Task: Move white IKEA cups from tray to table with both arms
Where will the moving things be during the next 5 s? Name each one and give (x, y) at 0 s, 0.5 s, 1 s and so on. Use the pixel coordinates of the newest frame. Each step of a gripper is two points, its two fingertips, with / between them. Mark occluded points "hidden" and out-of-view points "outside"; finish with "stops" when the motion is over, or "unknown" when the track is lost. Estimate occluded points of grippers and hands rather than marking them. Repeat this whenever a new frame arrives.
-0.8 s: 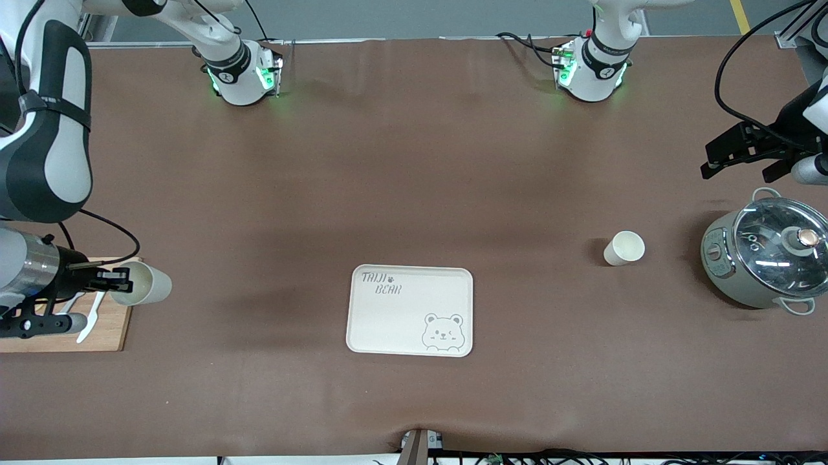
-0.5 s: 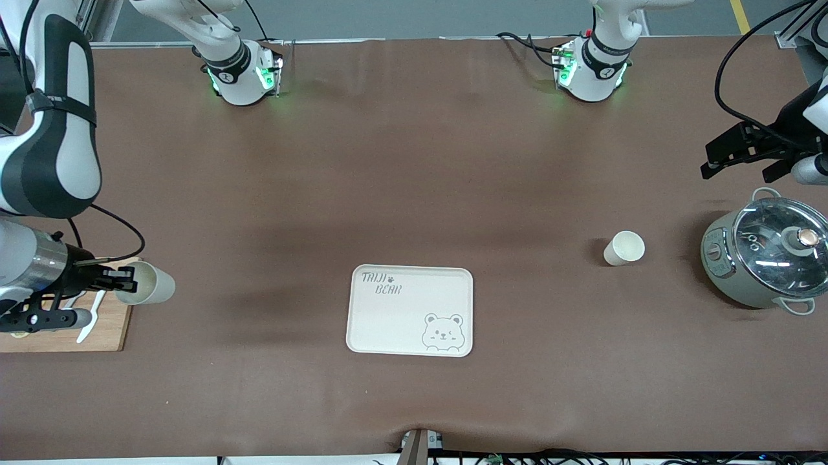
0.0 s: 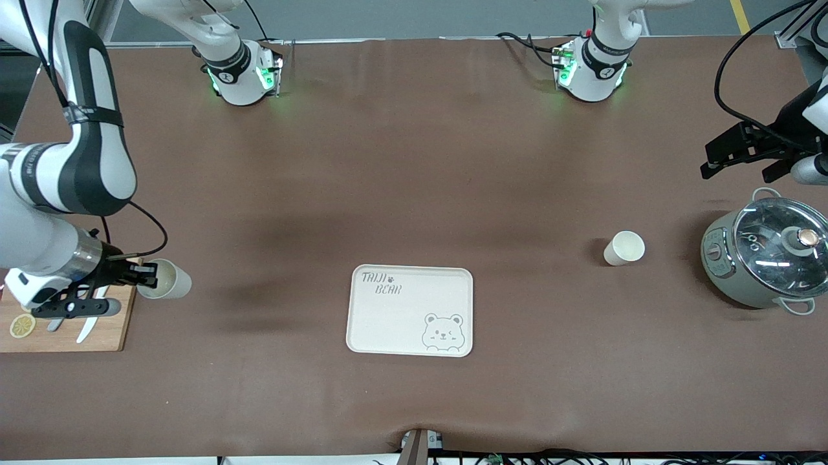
white cup: (164, 279) (177, 273) (188, 273) (191, 278) (197, 285) (202, 288) stops
robot's right gripper: (152, 283)/(154, 283) (165, 277)/(167, 277) (175, 278)/(177, 278) (178, 282)/(179, 282) (185, 289)/(186, 288) (190, 292)/(191, 292) (191, 293)/(193, 293) (187, 294)/(197, 293) (176, 294)/(205, 292) (169, 293)/(205, 292) (150, 285)/(188, 283)

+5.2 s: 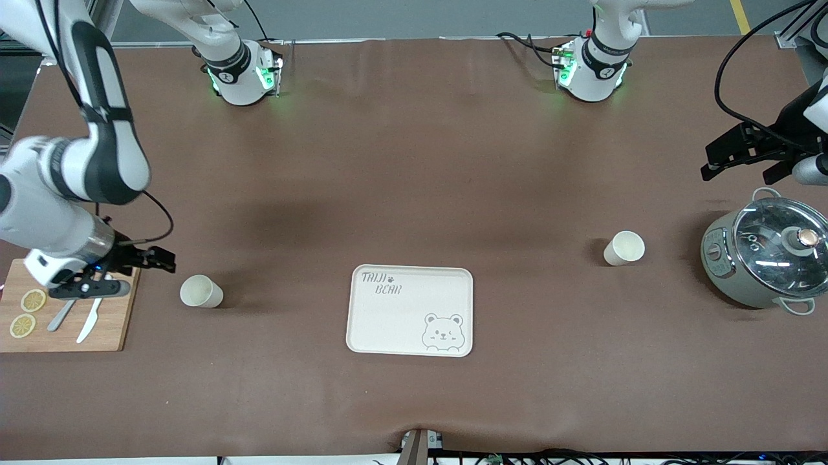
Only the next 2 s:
robot's right gripper: (131, 271)/(171, 268) (61, 220)/(110, 216) (4, 184)/(62, 184) outside/(53, 186) outside/(46, 181)

